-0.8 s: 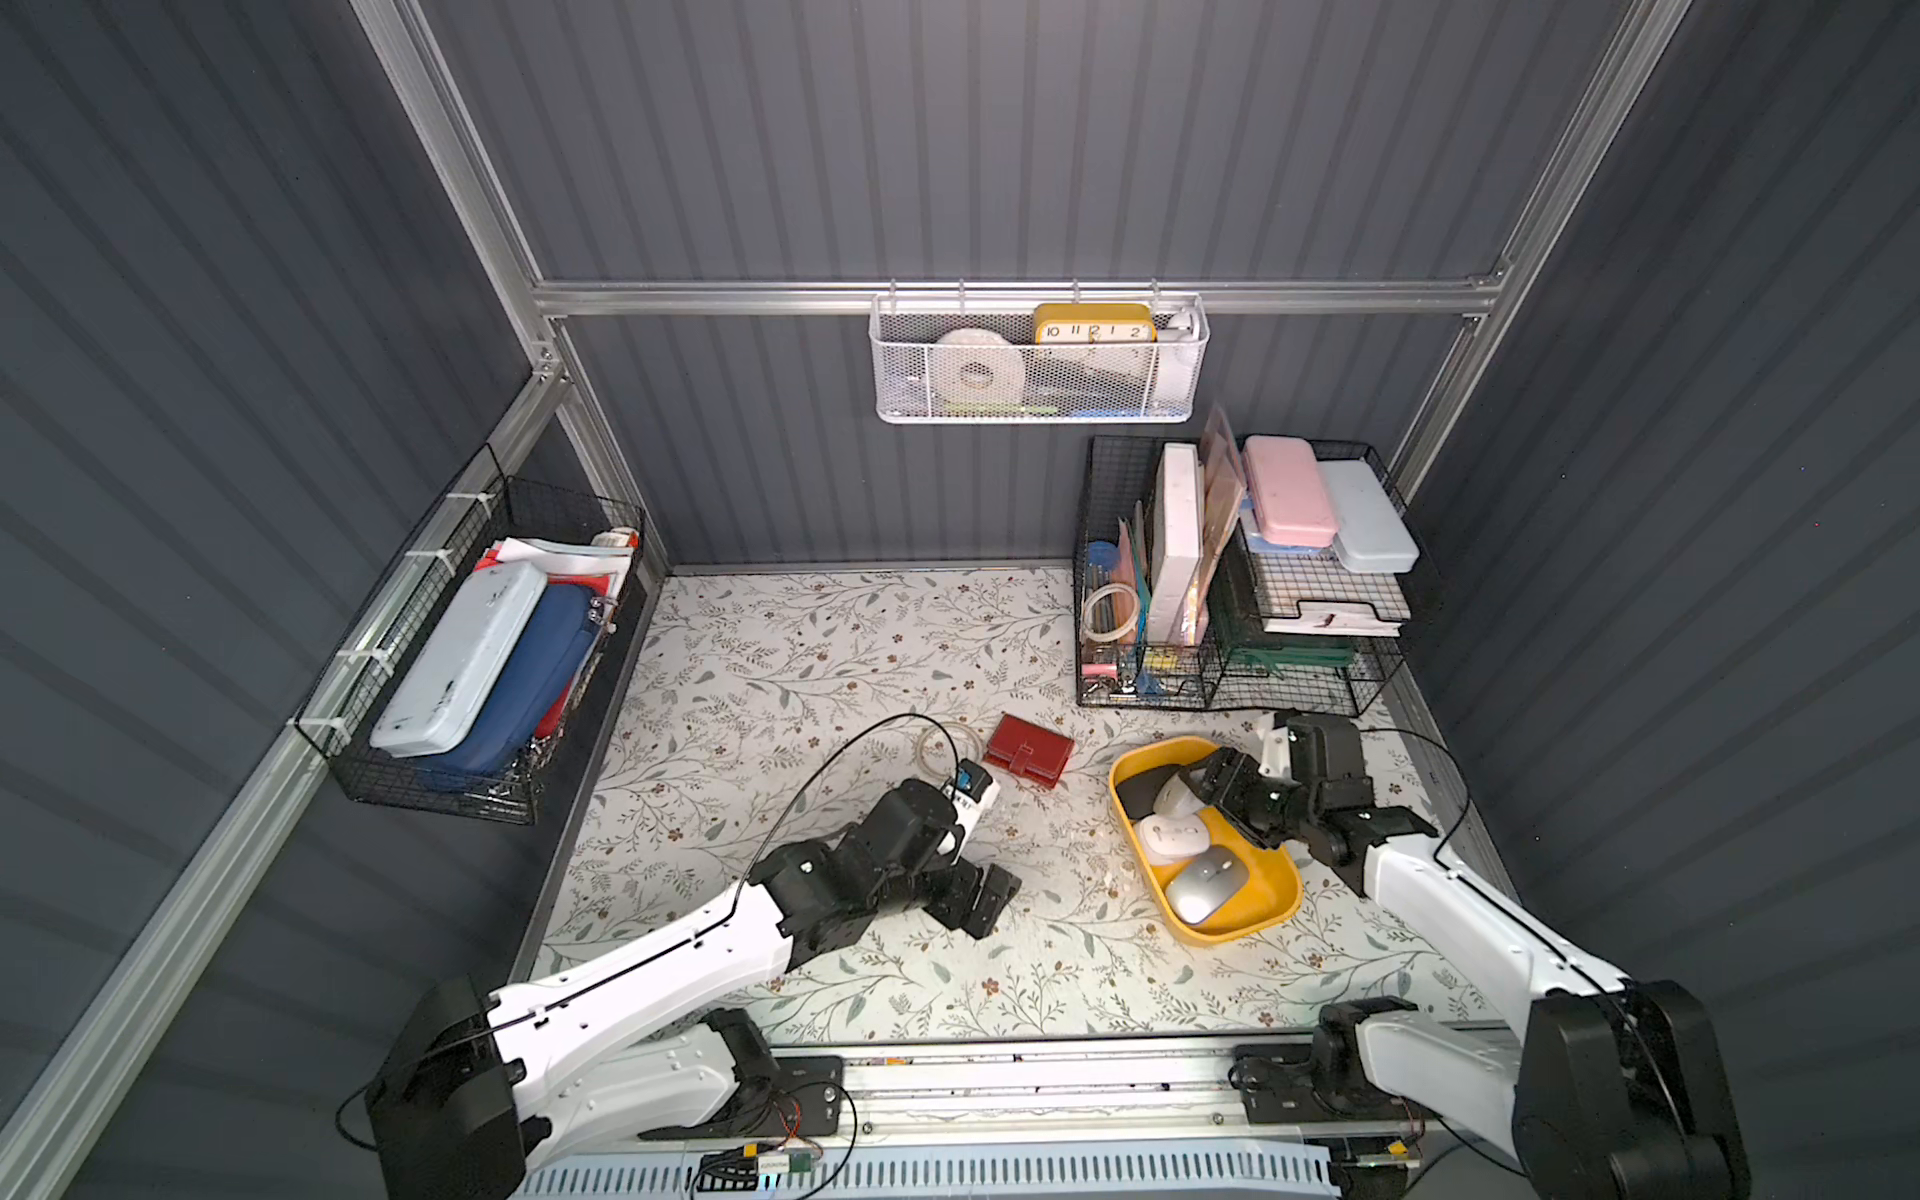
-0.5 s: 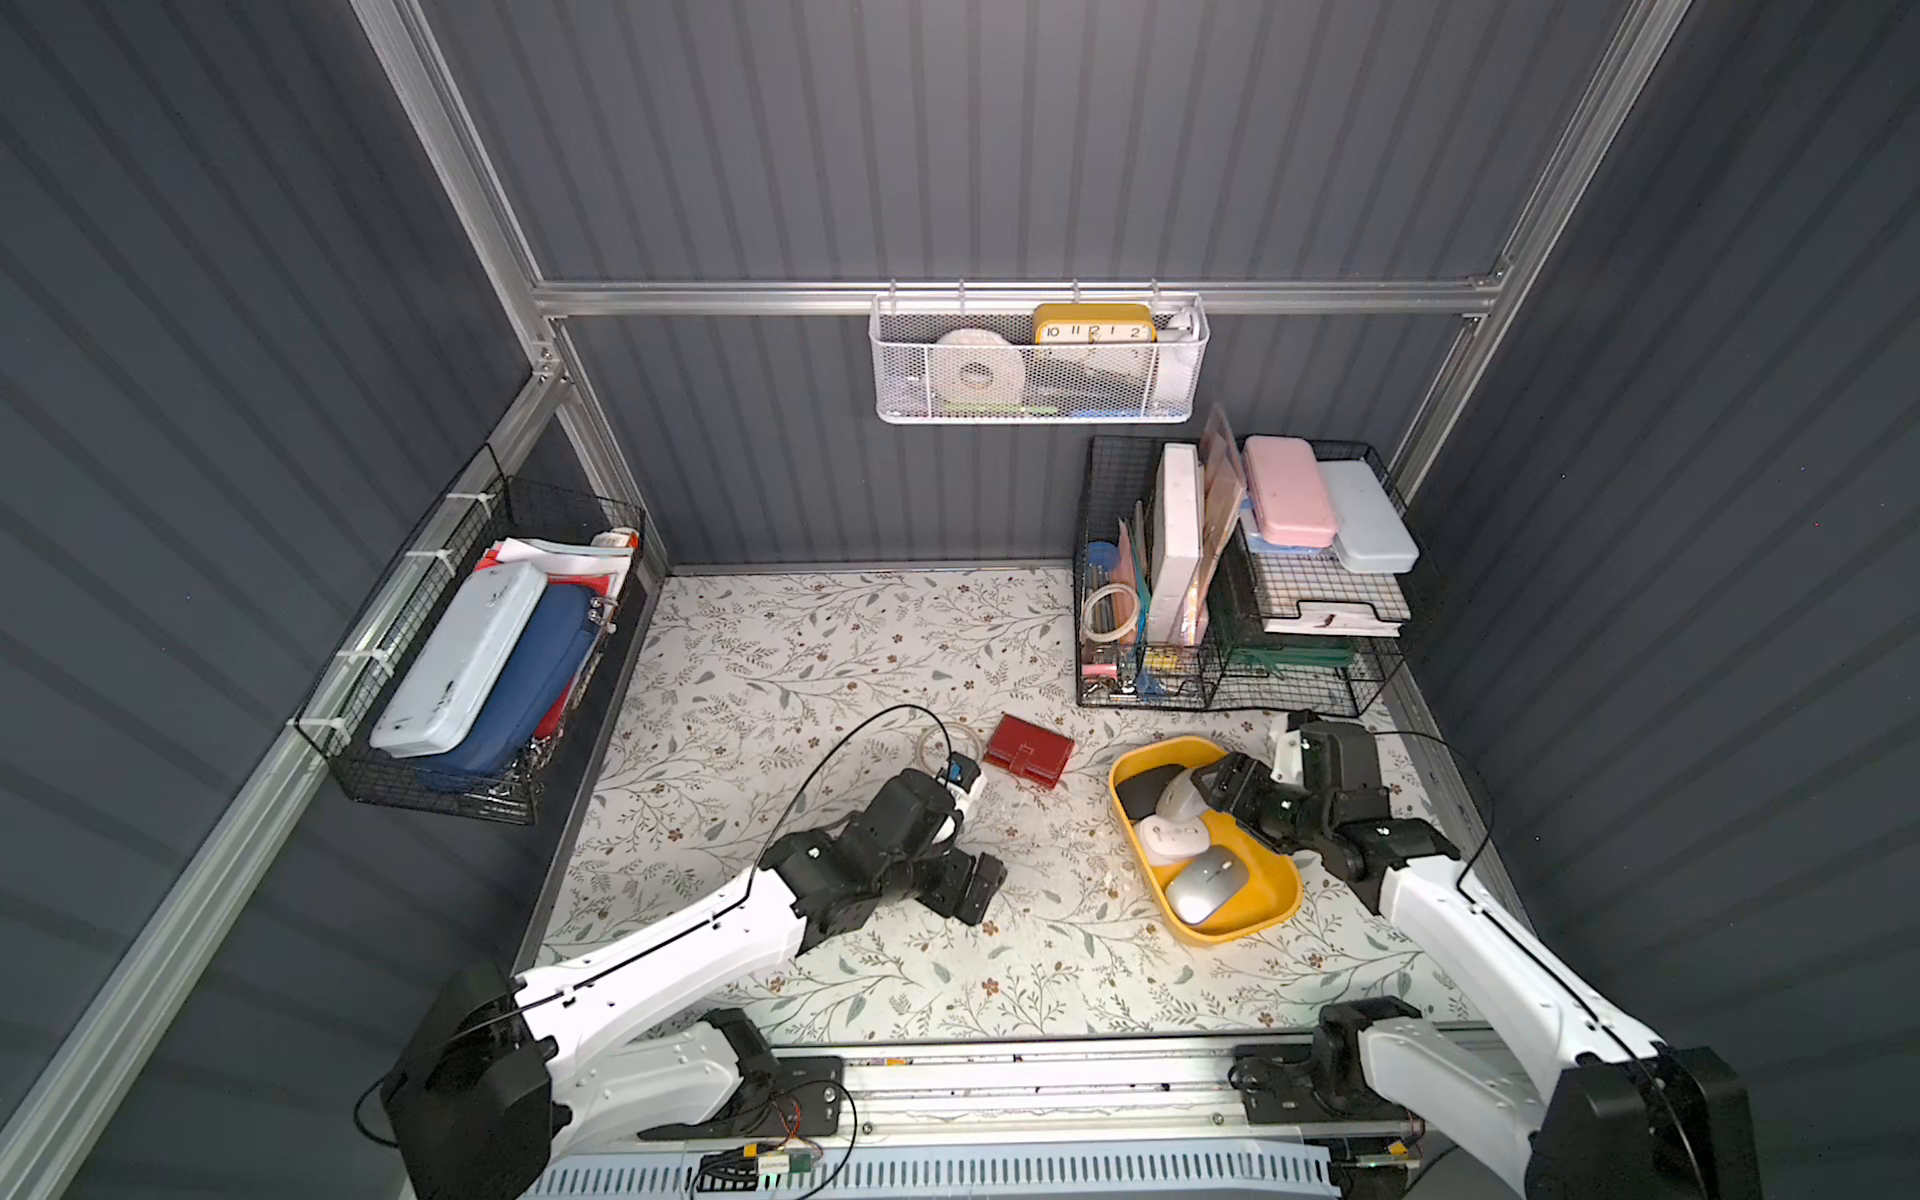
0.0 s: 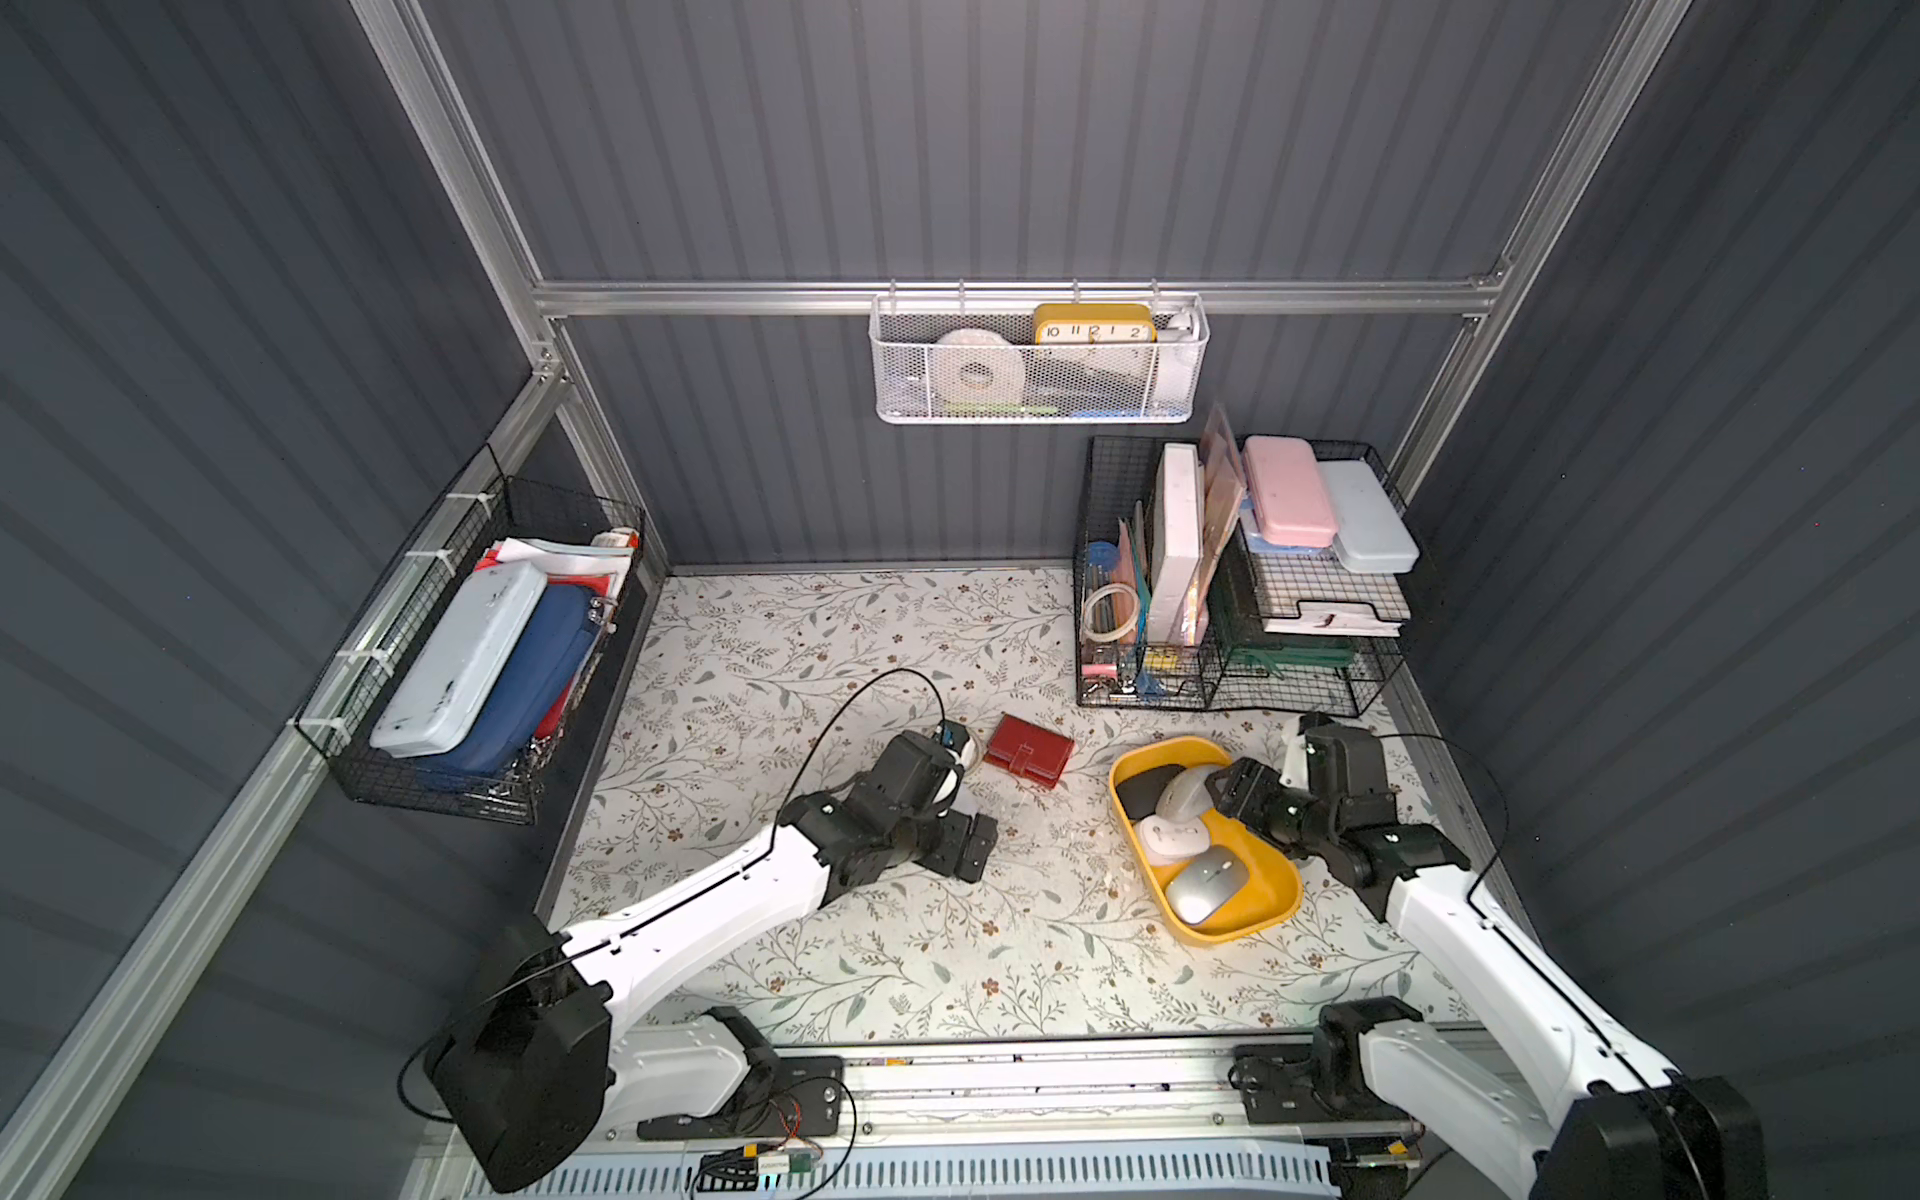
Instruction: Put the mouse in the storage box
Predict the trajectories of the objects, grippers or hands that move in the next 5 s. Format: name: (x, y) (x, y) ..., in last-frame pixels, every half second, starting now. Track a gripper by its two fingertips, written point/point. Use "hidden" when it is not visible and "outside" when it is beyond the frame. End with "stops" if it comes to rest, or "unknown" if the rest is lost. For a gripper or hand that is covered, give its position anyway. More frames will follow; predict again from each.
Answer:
white computer mouse: hidden hidden hidden hidden (930, 813) (939, 828) (957, 828) (963, 828) (996, 804) (1035, 789) (1029, 798)
robot's left gripper: (924, 811)/(994, 839) (908, 803)/(979, 824) (905, 812)/(976, 832) (896, 799)/(964, 809) (915, 791)/(974, 798) (927, 828)/(986, 834) (941, 818)/(995, 829) (944, 819)/(986, 829) (987, 797)/(1027, 811) (1023, 789)/(1056, 814) (1020, 800)/(1050, 829)
robot's right gripper: (1208, 779)/(1246, 804) (1195, 764)/(1219, 782) (1187, 807)/(1208, 825) (1194, 784)/(1226, 810) (1199, 786)/(1234, 812) (1200, 785)/(1236, 811) (1200, 787)/(1235, 814) (1201, 786)/(1236, 813) (1193, 779)/(1227, 806) (1123, 760)/(1143, 784) (1054, 780)/(1077, 799)

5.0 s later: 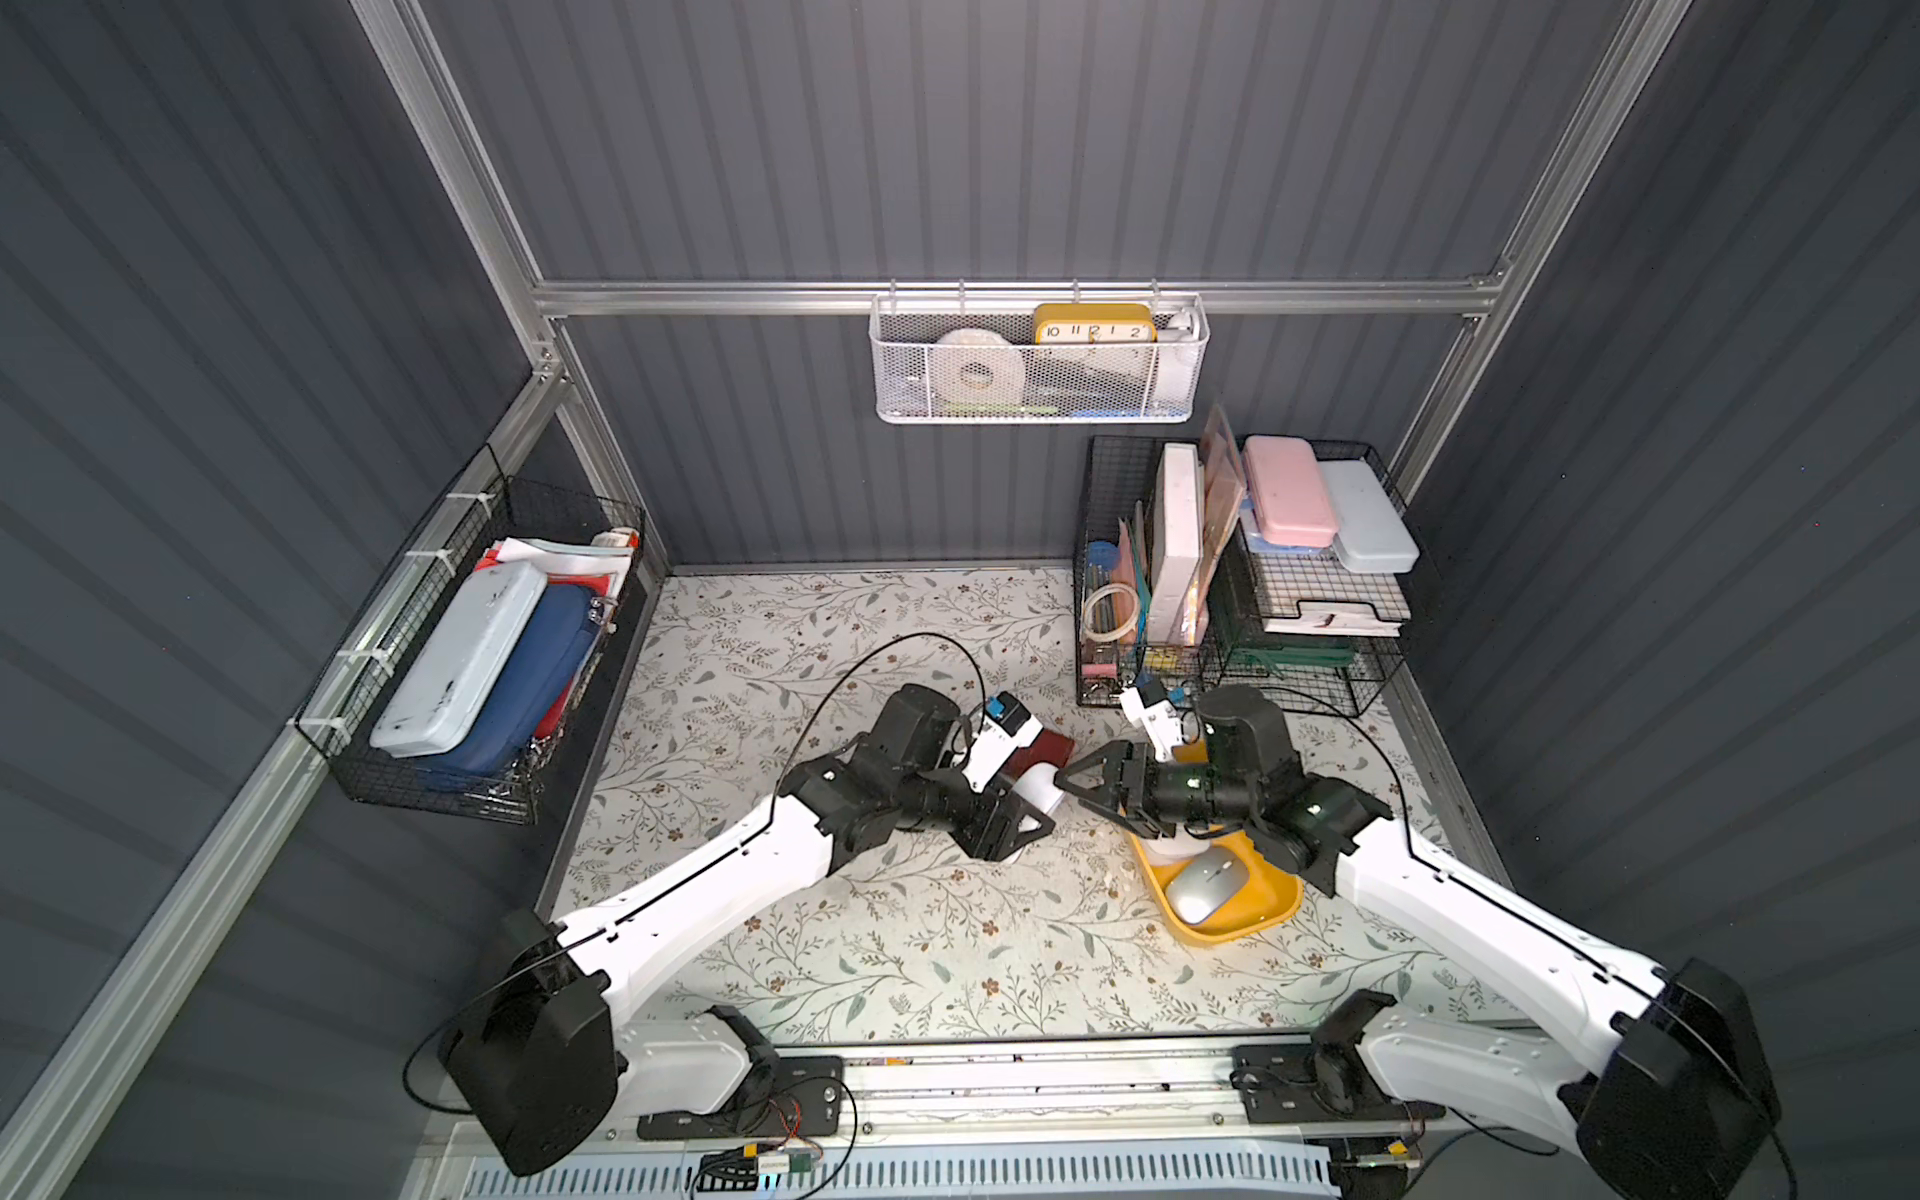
white computer mouse: (1029, 798) (1027, 801) (1059, 799) (1194, 789) (1202, 842) (1197, 862) stops
robot's left gripper: (1019, 800)/(1050, 829) (1014, 807)/(1043, 836) (989, 799)/(1042, 847) (949, 815)/(1009, 855) (940, 814)/(1004, 849) (932, 819)/(997, 853) (927, 818)/(993, 851) (853, 798)/(932, 814) (763, 786)/(845, 781) (745, 785)/(820, 780) (761, 739)/(830, 738)
robot's right gripper: (1054, 780)/(1077, 799) (1003, 801)/(1019, 812) (1033, 778)/(1046, 787) (1203, 759)/(1215, 771) (1200, 819)/(1214, 831) (1198, 828)/(1222, 849) (1218, 825)/(1256, 854) (1250, 775)/(1295, 805) (1288, 734)/(1343, 760) (1283, 736)/(1343, 757) (1255, 706)/(1317, 717)

